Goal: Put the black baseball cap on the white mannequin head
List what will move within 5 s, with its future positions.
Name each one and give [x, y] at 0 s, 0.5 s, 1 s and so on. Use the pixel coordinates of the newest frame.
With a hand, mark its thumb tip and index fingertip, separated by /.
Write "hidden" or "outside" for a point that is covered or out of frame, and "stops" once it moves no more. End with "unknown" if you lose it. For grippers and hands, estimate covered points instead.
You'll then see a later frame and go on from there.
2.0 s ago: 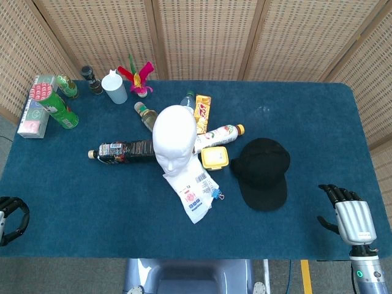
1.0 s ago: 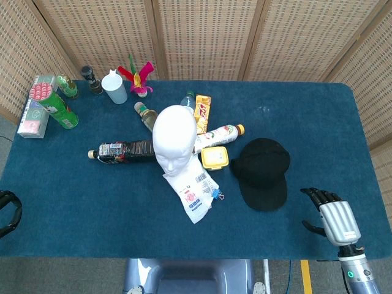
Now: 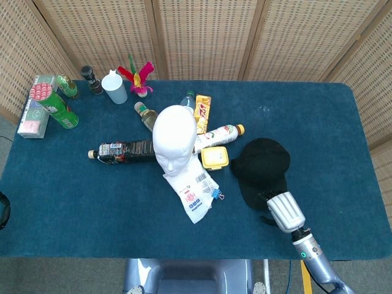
black baseball cap: [262, 172] [262, 172] [262, 172] [262, 171] [263, 171] [261, 165] [258, 150] [257, 140] [260, 138] [266, 133] [270, 127]
left robot hand: [8, 207]/[9, 205] [5, 208]/[6, 205] [3, 208]/[4, 206] [3, 209]/[4, 206] [4, 208]/[5, 205] [2, 209]/[3, 206] [1, 212]/[1, 209] outside outside outside outside
right robot hand: [262, 217]/[258, 194] [258, 212]/[255, 192] [260, 208]/[256, 192] [260, 206]/[257, 192] [262, 204]/[259, 191] [263, 196]/[261, 184] [265, 176]/[265, 166] [266, 160]/[267, 149] [269, 157]/[270, 146] [272, 153]/[274, 142] [279, 150]/[282, 137]

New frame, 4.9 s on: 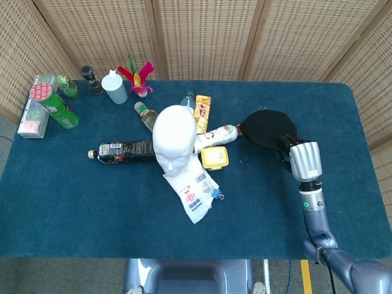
black baseball cap: [269, 129] [272, 115] [256, 101] [227, 98] [208, 98] [203, 95] [191, 100] [185, 108] [183, 116] [179, 125] [176, 132]
right robot hand: [279, 151]/[281, 138] [282, 141]/[285, 129] [269, 132]/[274, 119] [242, 132]/[244, 119] [219, 129]/[218, 118] [210, 122]/[210, 111] [197, 128]/[195, 118] [190, 138]/[186, 129] [185, 149]/[180, 142] [178, 158]/[173, 151] [175, 164]/[169, 158]

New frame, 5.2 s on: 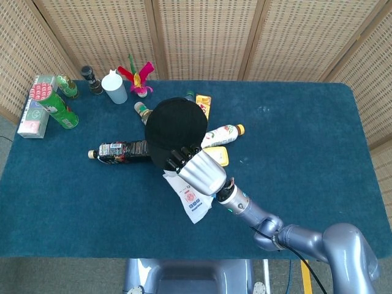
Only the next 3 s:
right robot hand: [174, 166]/[168, 160] [174, 170]/[165, 166] [178, 172]/[166, 168] [198, 177]/[186, 173] [242, 176]/[232, 163] [286, 180]/[282, 165] [308, 184]/[308, 172]

